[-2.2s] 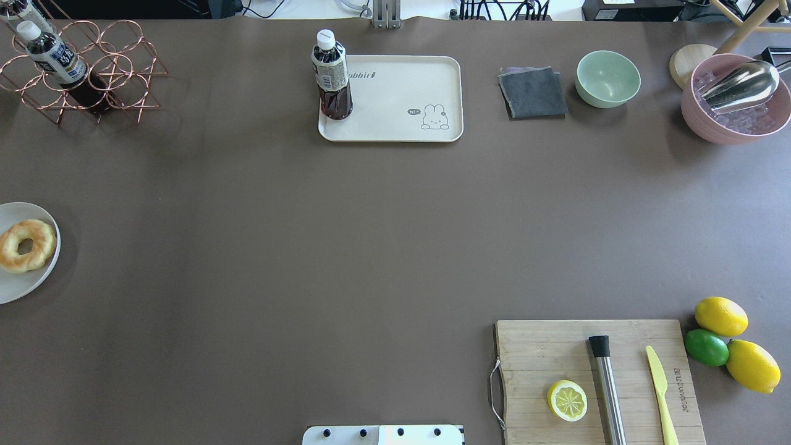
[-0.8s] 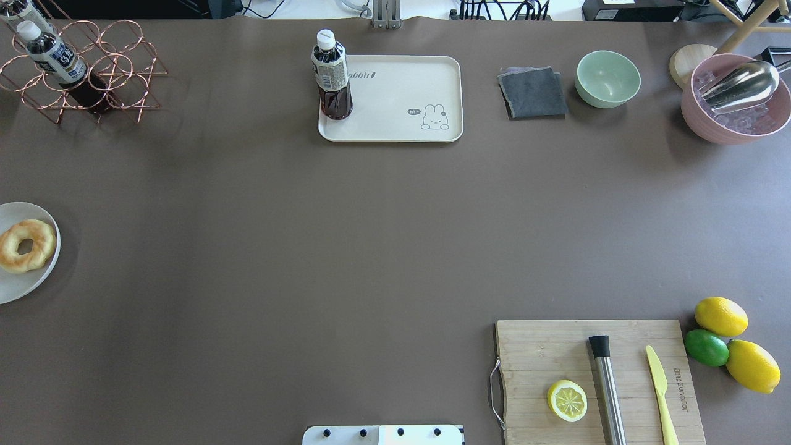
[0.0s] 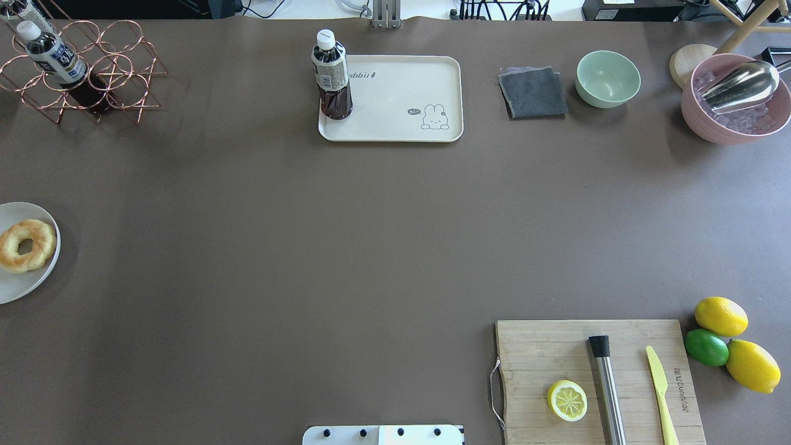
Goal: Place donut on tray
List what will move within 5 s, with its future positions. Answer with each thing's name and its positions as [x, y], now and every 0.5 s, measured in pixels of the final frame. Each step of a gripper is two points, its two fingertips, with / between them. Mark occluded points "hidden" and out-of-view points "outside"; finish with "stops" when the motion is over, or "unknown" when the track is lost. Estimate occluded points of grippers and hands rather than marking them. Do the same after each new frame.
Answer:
white round plate: [4, 253] [4, 253] [4, 253] [4, 253] [1, 255] [7, 258] [34, 225] [124, 207] [265, 202] [393, 217] [452, 228]
golden ring donut: [26, 246] [26, 246] [26, 246] [26, 246] [16, 247] [24, 250] [52, 215] [137, 197] [271, 191] [395, 205] [452, 216]
robot's left gripper: outside outside outside outside outside outside outside [57, 214]/[59, 214] [202, 203]/[204, 202] [342, 228]/[344, 228] [391, 239]/[393, 238]
robot's right gripper: outside outside outside outside outside outside outside [763, 179]/outside [660, 180]/[707, 197] [575, 208]/[622, 224] [542, 236]/[585, 249]

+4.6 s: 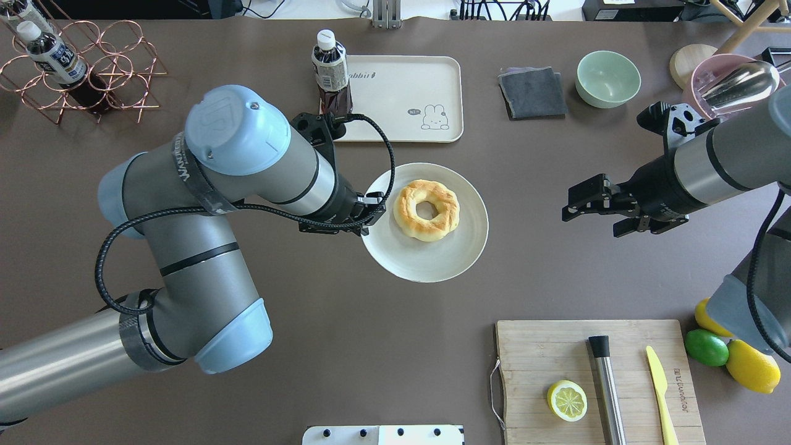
white round plate: [425, 222] [461, 231] [467, 233] [468, 233] [465, 232] [464, 223] [469, 199] [453, 140] [422, 92] [403, 82] [399, 87]
golden ring donut: [426, 210] [461, 218] [467, 220] [469, 220] [466, 217] [460, 204] [466, 180] [454, 126] [424, 81] [404, 70] [401, 76]
robot's left gripper: [361, 231]/[363, 231] [397, 242]/[399, 241] [403, 244]/[405, 244] [405, 245]/[407, 244] [404, 245]/[406, 244] [389, 243]/[394, 242] [285, 199]/[333, 193] [193, 162]/[244, 159] [146, 156]/[197, 153] [135, 161]/[186, 158] [136, 161]/[186, 159]
robot's right gripper: [564, 217]/[611, 232] [533, 240]/[573, 253] [521, 249]/[550, 259] [521, 252]/[542, 260] [518, 250]/[520, 251] [518, 243]/[520, 244] [522, 234]/[524, 235] [501, 163]/[503, 164] [456, 117]/[457, 118] [433, 108]/[435, 110] [435, 100]/[459, 121]

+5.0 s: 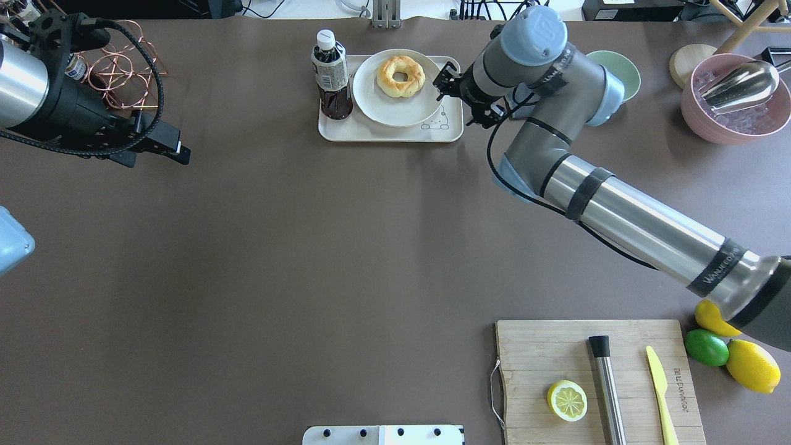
robot's left gripper: [135, 161]/[186, 159] [114, 167]/[163, 170] [23, 141]/[70, 155] outside outside outside outside outside stops
robot's right gripper: [438, 100]/[463, 122] [534, 109]/[568, 132] [702, 143]/[742, 157] outside outside outside outside outside outside stops

